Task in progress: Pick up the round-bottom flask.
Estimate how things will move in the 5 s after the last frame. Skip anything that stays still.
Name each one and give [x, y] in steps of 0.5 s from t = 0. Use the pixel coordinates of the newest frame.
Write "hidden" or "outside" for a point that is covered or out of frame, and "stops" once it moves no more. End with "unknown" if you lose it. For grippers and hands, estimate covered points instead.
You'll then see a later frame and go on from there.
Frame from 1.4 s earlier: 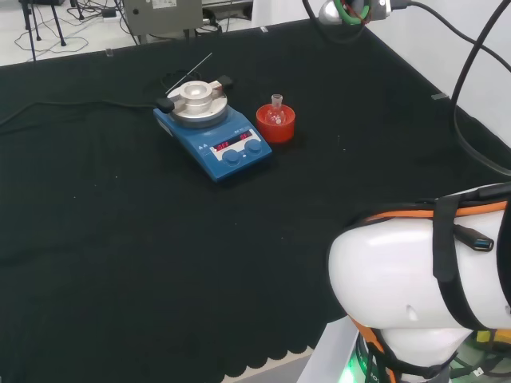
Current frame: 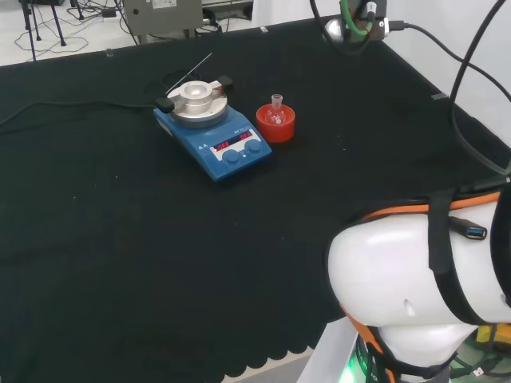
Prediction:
robot's hand: outside outside [289, 27] [294, 55] [289, 59] [284, 88] [282, 93] [280, 95] [278, 97] stops

